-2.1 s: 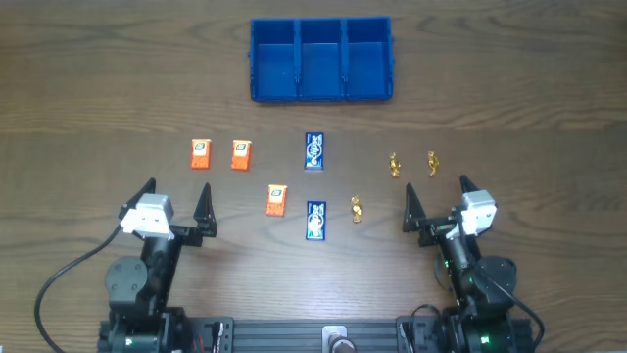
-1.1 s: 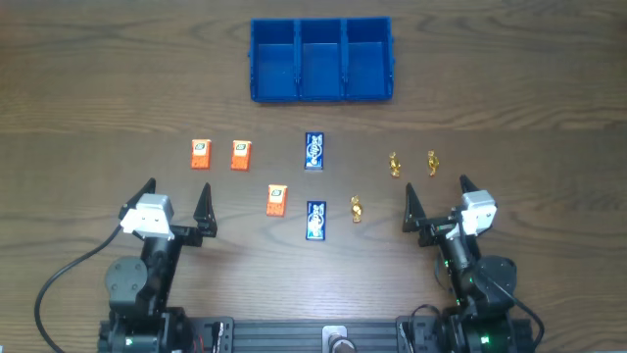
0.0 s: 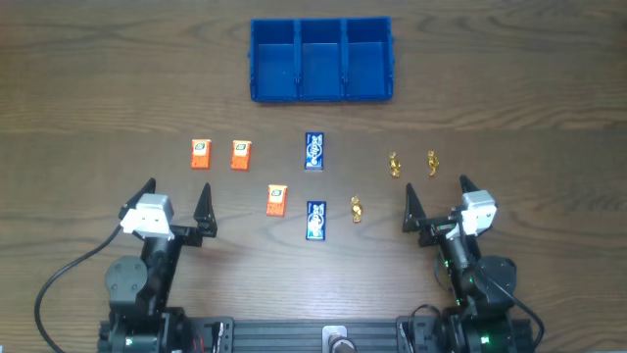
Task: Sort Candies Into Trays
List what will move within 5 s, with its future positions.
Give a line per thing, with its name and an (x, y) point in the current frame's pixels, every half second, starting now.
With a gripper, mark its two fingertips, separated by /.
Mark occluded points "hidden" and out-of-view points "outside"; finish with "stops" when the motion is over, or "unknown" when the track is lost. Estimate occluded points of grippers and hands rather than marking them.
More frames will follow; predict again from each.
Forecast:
robot's left gripper: (161, 173)/(213, 183) (161, 173)/(213, 183) (153, 174)/(206, 181) (140, 152)/(197, 157) (154, 112)/(204, 113) (178, 130)/(221, 131) (187, 144)/(227, 145) (190, 143)/(222, 144) (197, 142)/(211, 142) (204, 60)/(222, 62) (266, 16)/(283, 17)

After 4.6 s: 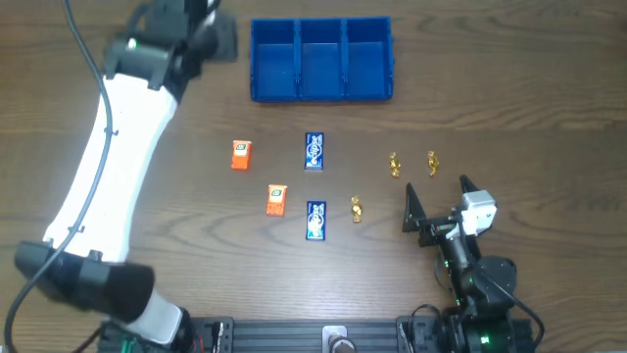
orange Tic Tac box: hidden hidden (280, 45) (277, 52) (277, 68) stops
robot's left gripper: (213, 17)/(232, 19) (273, 27)/(289, 28) (279, 30)/(295, 31) (263, 29)/(301, 30) (240, 37)/(294, 39) (221, 145)/(266, 145) (224, 146)/(267, 146) (229, 146)/(265, 149) (240, 147)/(253, 148) (254, 114)/(270, 115) (268, 9)/(285, 9)

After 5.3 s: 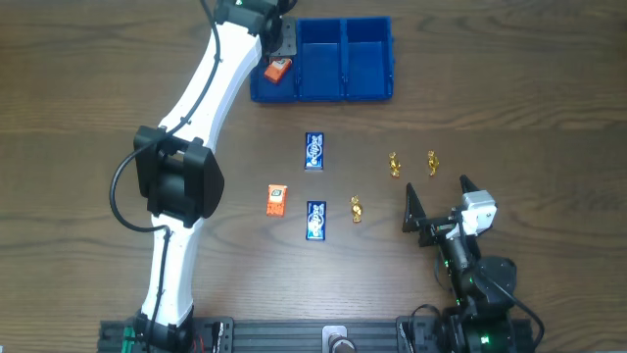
orange Tic Tac box: (276, 200) (276, 200) (276, 200) hidden hidden hidden hidden hidden hidden hidden (265, 81)
robot's left gripper: (273, 34)/(289, 35) (261, 35)/(301, 35) (255, 45)/(310, 47) (254, 192)/(298, 196) (258, 195)/(301, 198) (260, 194)/(300, 199) (274, 192)/(292, 194) (279, 170)/(294, 172) (264, 14)/(283, 13) (271, 38)/(287, 38) (253, 32)/(300, 31)

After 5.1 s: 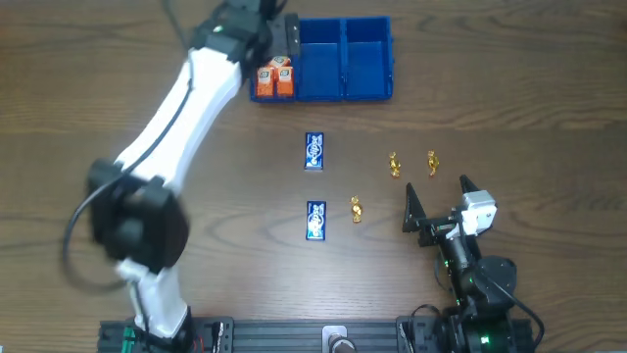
robot's left gripper: (245, 17)/(295, 16) (111, 74)/(181, 75) (144, 162)/(201, 171) (158, 173)/(210, 183) stops
robot's right gripper: (411, 185)/(460, 177) (411, 185)/(460, 177) (411, 185)/(460, 177) (411, 185)/(460, 177) (411, 185)/(460, 177) (419, 176)/(472, 168) (397, 138)/(450, 126) (305, 185)/(352, 180) (293, 220)/(340, 217) (292, 216)/(336, 213) (305, 214)/(329, 212)

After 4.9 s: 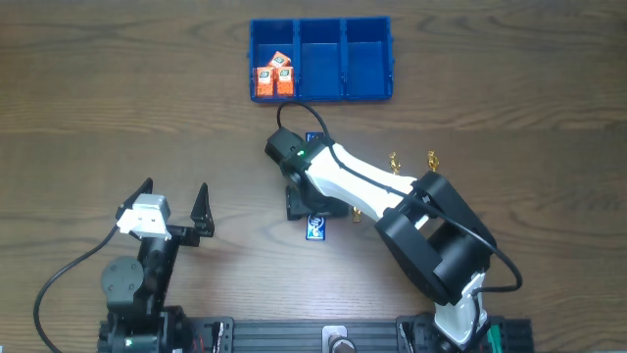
blue Eclipse mint tin: (315, 221) (315, 210) (315, 173) hidden hidden hidden hidden (320, 72) (320, 72) (320, 72) hidden
robot's right gripper: (302, 214)/(332, 212) (310, 212)/(323, 212) (309, 108)/(325, 108) outside (309, 23)/(324, 22) (298, 26)/(338, 23) (281, 90)/(326, 84) (290, 143)/(329, 140) (297, 152)/(327, 152) (306, 151)/(318, 151) (319, 5)/(335, 7)

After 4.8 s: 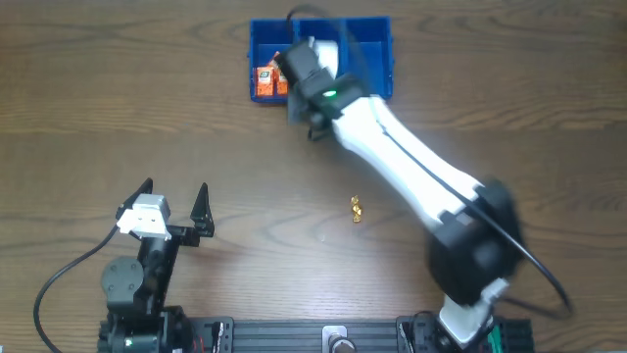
robot's right gripper: (306, 101)/(320, 101) outside (323, 34)/(337, 34) (298, 47)/(335, 44) (335, 54)/(396, 50) (336, 187)/(382, 182) (337, 209)/(379, 206) (338, 209)/(374, 207) (344, 210)/(369, 208) (351, 209)/(362, 209) (360, 202)/(366, 201)

